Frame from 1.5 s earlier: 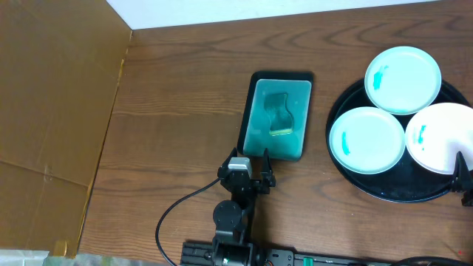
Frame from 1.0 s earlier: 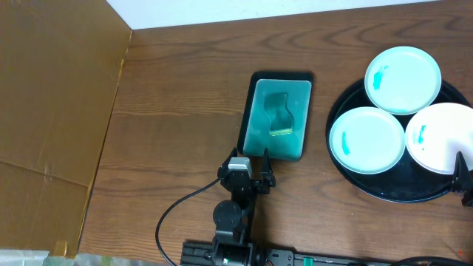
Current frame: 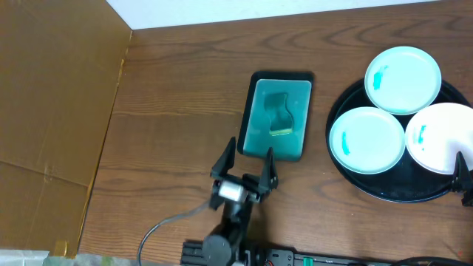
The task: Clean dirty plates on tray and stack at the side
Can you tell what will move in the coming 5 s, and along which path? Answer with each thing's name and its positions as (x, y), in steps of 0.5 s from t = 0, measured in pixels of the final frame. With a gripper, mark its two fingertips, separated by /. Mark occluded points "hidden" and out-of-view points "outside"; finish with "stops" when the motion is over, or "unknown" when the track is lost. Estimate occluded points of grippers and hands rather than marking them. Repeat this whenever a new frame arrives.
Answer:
left gripper: (234, 137)/(271, 148) (239, 123)/(274, 128) (244, 108)/(277, 107) (251, 104)/(282, 98) (257, 112)/(288, 104) (258, 112)/(289, 105) (259, 116)/(291, 108) (259, 120)/(293, 111) (259, 125)/(292, 113) (259, 124)/(293, 109) (259, 121)/(293, 107)

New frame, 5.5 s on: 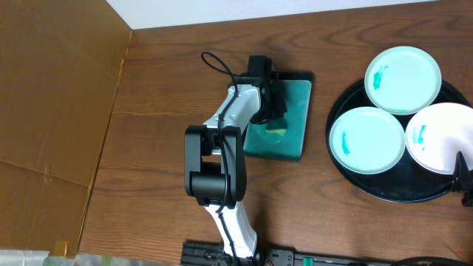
green and yellow sponge: (276, 114) (273, 104) (273, 111) (269, 97) (272, 109) (268, 90) (287, 94) (353, 118) (376, 137) (371, 134) (371, 134)
left gripper: (269, 115)/(282, 112) (267, 106)/(279, 103) (267, 111)/(280, 109) (262, 98)/(275, 96) (266, 111)/(279, 108) (262, 93)/(274, 91) (279, 96)/(291, 97) (347, 118)/(358, 122) (371, 134)/(384, 140) (338, 103)/(367, 115) (296, 105)/(326, 113)

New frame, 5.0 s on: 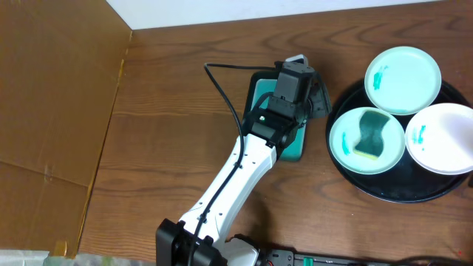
green and yellow sponge: (371, 134) (371, 134) (371, 134) (371, 134) (371, 132) (371, 128) (371, 125) stops
white plate: (446, 138) (446, 138) (446, 138) (446, 138) (449, 137) (454, 133) (457, 129) stops
left gripper: (296, 105)/(326, 113) (296, 105)/(326, 113) (296, 105)/(326, 113) (296, 105)/(326, 113) (296, 105)/(326, 113) (296, 105)/(326, 113) (296, 105)/(326, 113) (296, 105)/(326, 113) (297, 105)/(327, 114) (298, 106)/(327, 115) (332, 100)/(340, 124)
right gripper: outside (434, 89)/(469, 92) (372, 155)/(378, 137) (377, 166)/(381, 144) (380, 162)/(383, 141) (384, 155)/(386, 135) (385, 145)/(385, 125) (387, 139)/(386, 120) (390, 137)/(388, 118) (392, 134)/(390, 117) (392, 132)/(391, 120)

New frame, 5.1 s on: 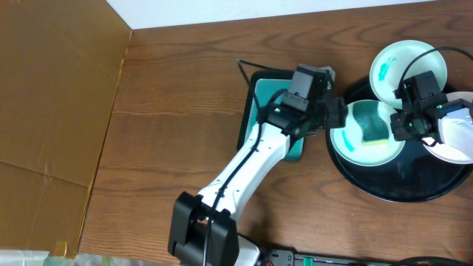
green and yellow sponge: (371, 123) (372, 123) (372, 124) (374, 124) (375, 124) (372, 125) (371, 125) (371, 125) (371, 125) (370, 126) (364, 130)
left gripper: (336, 100)/(342, 126) (357, 106)/(363, 132) (361, 112)/(376, 131) (361, 116)/(381, 130) (365, 123)/(384, 133) (367, 126)/(382, 134) (366, 127)/(378, 134) (367, 127)/(380, 134) (367, 127)/(379, 134) (366, 128)/(379, 135) (359, 131)/(372, 137)

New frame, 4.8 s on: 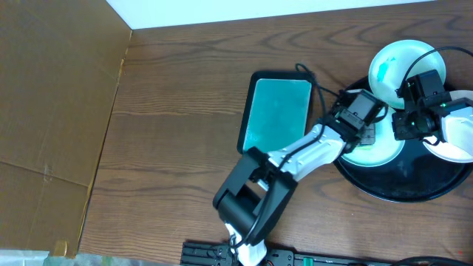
green and yellow sponge: (363, 128) (367, 135) (350, 128) (351, 119) (356, 128) (341, 113) (310, 83) (270, 89) (255, 92) stops
mint green plate: (368, 134) (368, 134) (366, 132) (365, 131) (365, 131) (365, 130) (364, 131) (367, 124) (389, 89) (386, 92) (377, 105)
left gripper: (358, 129)/(371, 137) (362, 133)/(375, 139) (346, 128)/(359, 133) (345, 118)/(359, 123) (350, 128)/(363, 132) (335, 115)/(348, 120) (304, 83)/(316, 88) (264, 90)/(276, 93) (249, 92)/(261, 94) stops
right gripper: (394, 129)/(393, 122) (394, 129)/(393, 122) (393, 130)/(393, 123) (393, 130)/(392, 123) (392, 130)/(392, 123) (392, 130)/(392, 123) (391, 130)/(390, 123) (383, 123)/(382, 116) (372, 83)/(377, 77) (390, 73)/(397, 71) (384, 90)/(391, 89)

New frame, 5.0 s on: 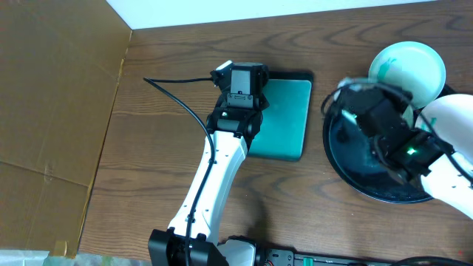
mint green plate: (377, 105) (415, 71) hidden hidden hidden hidden hidden hidden hidden hidden hidden
mint green plate: (407, 76) (407, 76) (407, 76) (407, 76) (407, 76) (407, 76) (407, 76) (405, 77) (403, 78) (399, 81) (386, 95)
right gripper: (384, 90)/(391, 89) (455, 79)/(455, 72) outside outside outside outside (445, 81)/(445, 63) (440, 81)/(441, 66) (436, 81)/(436, 70) (430, 83)/(430, 75) (421, 89)/(421, 81)

